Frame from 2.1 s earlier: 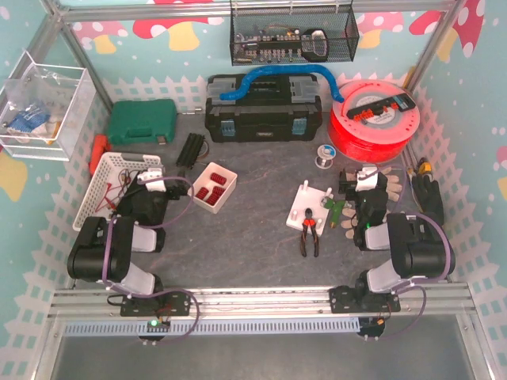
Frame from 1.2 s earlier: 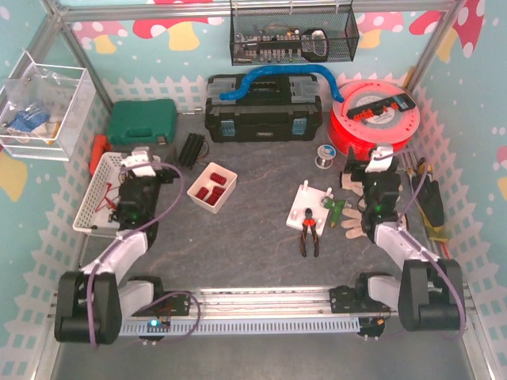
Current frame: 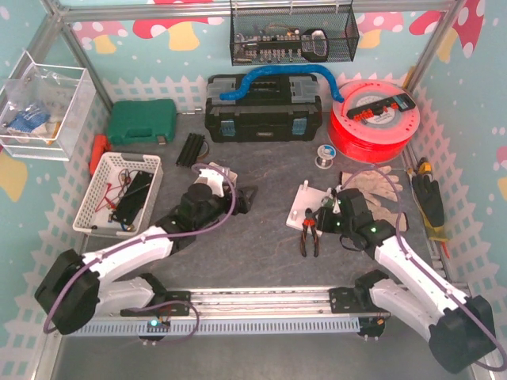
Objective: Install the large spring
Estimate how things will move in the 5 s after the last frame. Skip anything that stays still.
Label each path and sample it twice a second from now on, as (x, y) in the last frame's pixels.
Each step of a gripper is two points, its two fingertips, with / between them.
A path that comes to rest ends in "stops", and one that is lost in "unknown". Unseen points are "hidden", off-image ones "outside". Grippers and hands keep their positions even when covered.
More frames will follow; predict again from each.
red and black pliers: (309, 232) (309, 232) (309, 232) (311, 226) (299, 191) (274, 161) stops
robot's left gripper: (233, 184)/(256, 188) (227, 188)/(253, 194) (218, 181)/(245, 186) (209, 180)/(237, 182) (204, 182)/(232, 184) (200, 182)/(228, 185) (202, 181)/(230, 184) (206, 182)/(233, 186) (222, 186)/(247, 196) (224, 186)/(248, 197) (226, 187)/(250, 199)
robot's right gripper: (313, 215)/(327, 216) (312, 233)/(323, 235) (310, 237)/(318, 238) (313, 231)/(317, 232) (304, 194)/(308, 194) (274, 161)/(277, 161) (272, 165)/(278, 166) (270, 155)/(286, 158) (299, 188)/(319, 191) (336, 208)/(346, 212) (334, 210)/(344, 214)

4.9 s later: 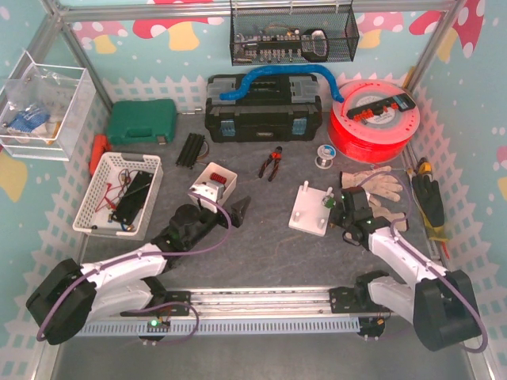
green glue gun: (335, 210) (335, 210) (337, 208) (340, 200) (319, 161) (289, 157) (283, 161) stops
robot's left gripper: (225, 187)/(249, 199) (228, 188)/(251, 200) (228, 188)/(251, 201) (226, 187)/(250, 199) (216, 185)/(243, 193) (205, 185)/(234, 188) (204, 184)/(233, 187) (197, 183)/(225, 180) (203, 179)/(212, 172) (207, 175)/(213, 167) (213, 181)/(218, 173)
robot's right gripper: (335, 210)/(344, 214) (333, 212)/(342, 216) (334, 213)/(339, 215) (339, 203)/(343, 206) (310, 160)/(315, 162) (283, 159)/(288, 160) (276, 161)/(287, 164) (284, 155)/(307, 156) (292, 175)/(320, 174) stops

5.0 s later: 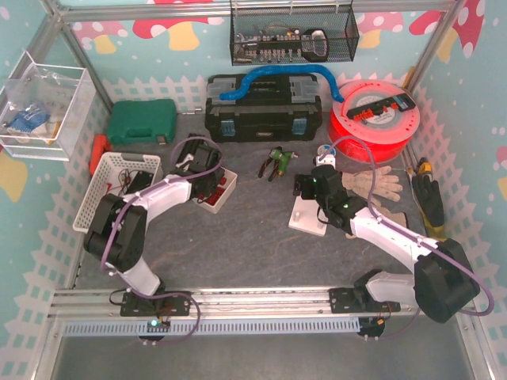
large red spring: (218, 179) hidden hidden (221, 178) hidden hidden (221, 164) (247, 199) (246, 208) (249, 209) (261, 201)
robot's left gripper: (212, 180)/(217, 172) (215, 185)/(220, 177) (217, 184)/(222, 176) (217, 181)/(222, 172) (217, 180)/(221, 173) (212, 167)/(216, 160) (217, 163)/(224, 160) (245, 196)/(252, 202) (248, 204)/(254, 211) (248, 204)/(254, 211) (243, 196)/(257, 210)
robot's right gripper: (296, 176)/(324, 176) (297, 176)/(324, 176) (297, 176)/(325, 176) (297, 176)/(325, 176) (297, 176)/(325, 176) (298, 176)/(325, 176) (292, 177)/(318, 175) (271, 188)/(285, 182) (250, 206)/(262, 198) (244, 209)/(251, 203) (251, 202)/(257, 199)

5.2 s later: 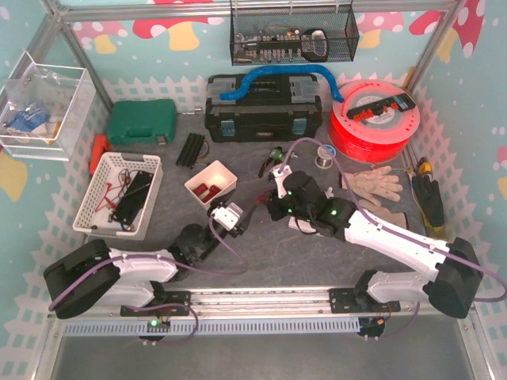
large red spring: (265, 198) hidden hidden hidden hidden hidden (329, 192) hidden hidden hidden hidden
robot's left gripper: (236, 190)/(255, 206) (219, 181)/(244, 195) (219, 181)/(244, 196) (219, 182)/(244, 196) (219, 182)/(244, 196) (216, 181)/(242, 194) (190, 165)/(205, 163) (197, 182)/(207, 179) (202, 171)/(211, 174) (195, 184)/(206, 188) (199, 184)/(209, 188)
robot's right gripper: (262, 196)/(268, 193) (323, 177)/(330, 177) (332, 181)/(340, 182) (331, 183)/(338, 184) (327, 186)/(334, 186) (322, 186)/(338, 187) (313, 171)/(336, 172) (296, 183)/(320, 181) (291, 185)/(315, 182) (294, 182)/(318, 179) (295, 182)/(320, 179)

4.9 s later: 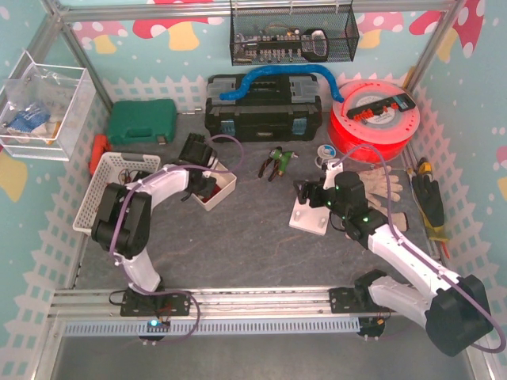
large red spring: hidden (201, 191) (204, 189) hidden hidden hidden hidden (253, 215) (254, 221) (259, 222) hidden
robot's left gripper: (198, 185)/(208, 189) (203, 182)/(210, 185) (204, 177)/(212, 181) (199, 182)/(210, 187) (202, 185)/(211, 188) (203, 171)/(210, 174) (228, 169)/(236, 174) (253, 210)/(259, 217) (258, 215)/(263, 223) stops
robot's right gripper: (295, 182)/(320, 179) (295, 182)/(320, 179) (296, 182)/(321, 179) (296, 181)/(321, 178) (297, 180)/(322, 177) (297, 180)/(322, 178) (293, 185)/(317, 182) (272, 201)/(287, 193) (259, 216)/(269, 208) (253, 220)/(261, 213) (251, 222)/(258, 215)

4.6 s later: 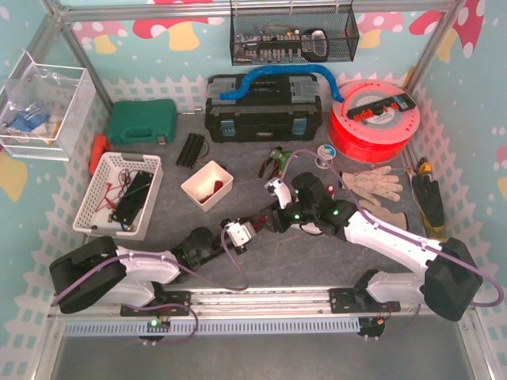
robot's left gripper: (260, 217)/(264, 225) (258, 216)/(263, 225) (251, 197)/(267, 215) (234, 185)/(260, 205) stops
robot's right gripper: (253, 220)/(261, 213) (251, 221)/(256, 217) (263, 202)/(269, 198) (311, 166)/(318, 165) (306, 169)/(313, 168) (305, 173)/(312, 172) (304, 174)/(311, 172) (304, 173)/(311, 172) (305, 169)/(312, 167) (304, 178)/(311, 177) (303, 183)/(309, 181)

